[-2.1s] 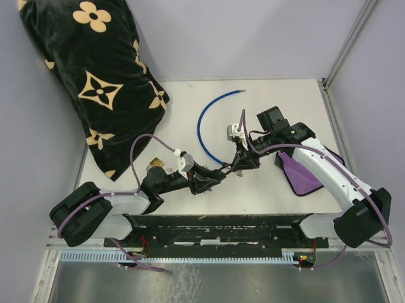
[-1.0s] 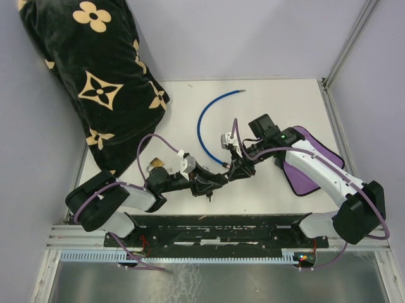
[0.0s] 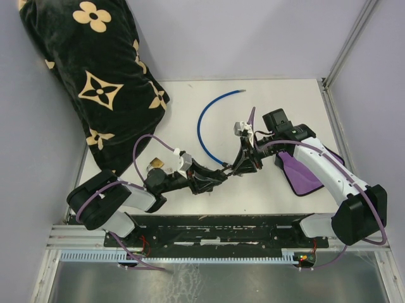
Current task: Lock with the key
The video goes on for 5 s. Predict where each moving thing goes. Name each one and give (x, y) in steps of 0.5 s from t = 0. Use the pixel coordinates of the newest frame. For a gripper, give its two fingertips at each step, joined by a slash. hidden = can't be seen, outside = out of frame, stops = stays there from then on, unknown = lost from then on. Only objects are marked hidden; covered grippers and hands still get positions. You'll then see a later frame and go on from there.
black padlock with keys: (220, 175) (218, 182) (217, 189) (216, 193) (215, 198) (215, 200) stops
robot's left gripper: (220, 174)/(221, 180) (221, 179)/(222, 185) (221, 189)/(222, 195) (219, 193)/(220, 198) (217, 195)/(218, 200) (216, 199)/(216, 205) (216, 199)/(216, 204) (216, 198)/(217, 203) (217, 199)/(217, 204) (219, 200)/(219, 204) (222, 200)/(222, 205)
robot's right gripper: (232, 173)/(232, 169) (233, 177)/(233, 176) (230, 185)/(230, 185) (227, 188)/(227, 188) (228, 193)/(228, 193) (229, 201)/(229, 201) (229, 201)/(229, 201) (227, 203)/(227, 203) stops

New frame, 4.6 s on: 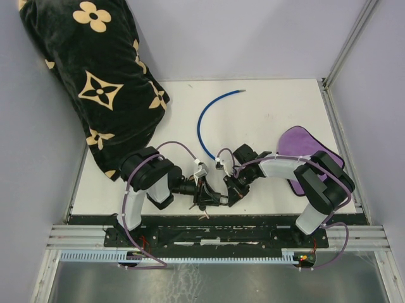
black padlock with keys: (215, 199) (218, 201) (221, 201) (217, 186) (215, 174) (216, 177) (218, 180) (219, 172) (220, 164) (218, 154) (217, 148)
robot's left gripper: (220, 200)/(220, 204) (223, 201)/(223, 205) (227, 202)/(227, 206) (219, 184)/(221, 187) (219, 179)/(221, 184) (223, 182)/(224, 188) (223, 181)/(224, 188) (224, 181)/(225, 187) (215, 166)/(220, 182) (209, 148)/(213, 161) (213, 145)/(214, 149)
robot's right gripper: (227, 204)/(227, 204) (229, 206)/(229, 206) (234, 208)/(234, 208) (222, 164)/(223, 164) (230, 171)/(229, 158) (226, 174)/(224, 161) (226, 176)/(225, 169) (225, 175)/(225, 174) (230, 156)/(230, 155) (226, 142)/(226, 141) (224, 138)/(224, 137)

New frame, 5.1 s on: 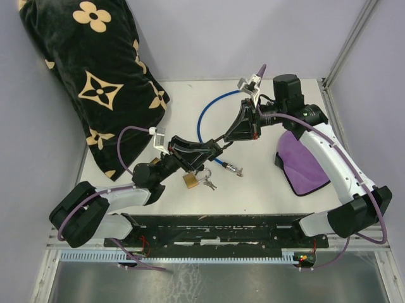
black padlock with keys: (216, 147) (216, 152) (215, 157) (215, 159) (216, 162) (218, 169) (217, 167) (212, 159) (211, 153) (215, 149) (215, 138)
robot's left gripper: (214, 146)/(214, 150) (212, 153)/(213, 159) (213, 154)/(213, 160) (214, 157)/(214, 163) (214, 159)/(214, 165) (219, 164)/(219, 170) (221, 168)/(221, 173) (207, 138)/(207, 138) (199, 138)/(201, 144) (193, 154)/(198, 162) (197, 145)/(204, 154)
robot's right gripper: (224, 138)/(224, 137) (230, 150)/(228, 143) (228, 151)/(228, 151) (229, 156)/(229, 156) (228, 156)/(228, 156) (226, 158)/(226, 158) (222, 161)/(222, 161) (224, 167)/(224, 167) (225, 153)/(225, 152) (228, 156)/(228, 156) (223, 128)/(223, 128)

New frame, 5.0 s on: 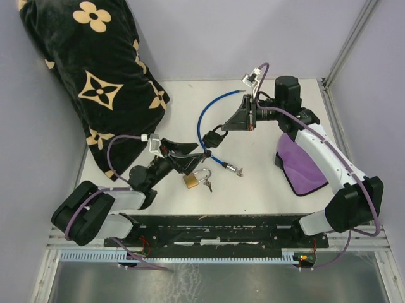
black padlock with keys: (215, 137) (210, 126) (207, 118) (208, 121) (209, 123) (210, 126) (211, 128) (211, 136) (211, 138) (212, 141) (212, 143)
robot's left gripper: (198, 144)/(204, 153) (205, 117)/(210, 129) (214, 115)/(215, 125) (214, 117)/(214, 122) (216, 123)/(216, 128) (216, 124)/(215, 131) (217, 127)/(216, 130) (216, 134)/(215, 138) (213, 133)/(214, 141) (215, 136)/(217, 144) (217, 138)/(218, 144)
robot's right gripper: (223, 127)/(223, 127) (220, 108)/(220, 108) (217, 107)/(217, 107) (218, 111)/(218, 111) (222, 118)/(222, 118) (226, 117)/(226, 117) (223, 119)/(223, 119) (227, 123)/(228, 119) (229, 130)/(230, 123) (222, 139)/(222, 137) (223, 139)/(223, 138)

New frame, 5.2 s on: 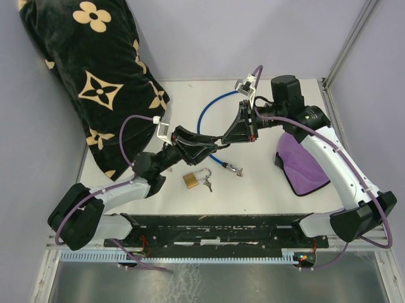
robot's left gripper: (217, 138)/(217, 145) (215, 138)/(213, 145) (213, 136)/(210, 142) (210, 137)/(208, 142) (212, 137)/(210, 140) (213, 137)/(211, 139) (213, 138)/(212, 140) (212, 136)/(211, 138) (209, 131)/(208, 132) (211, 137)/(210, 139) (211, 147)/(210, 152)
robot's right gripper: (223, 139)/(223, 138) (223, 131)/(223, 131) (223, 127)/(223, 127) (226, 120)/(226, 120) (221, 123)/(221, 123) (218, 126)/(218, 125) (218, 127)/(218, 127) (216, 124)/(216, 123) (213, 122)/(213, 122) (223, 125)/(225, 120) (232, 155)/(232, 145)

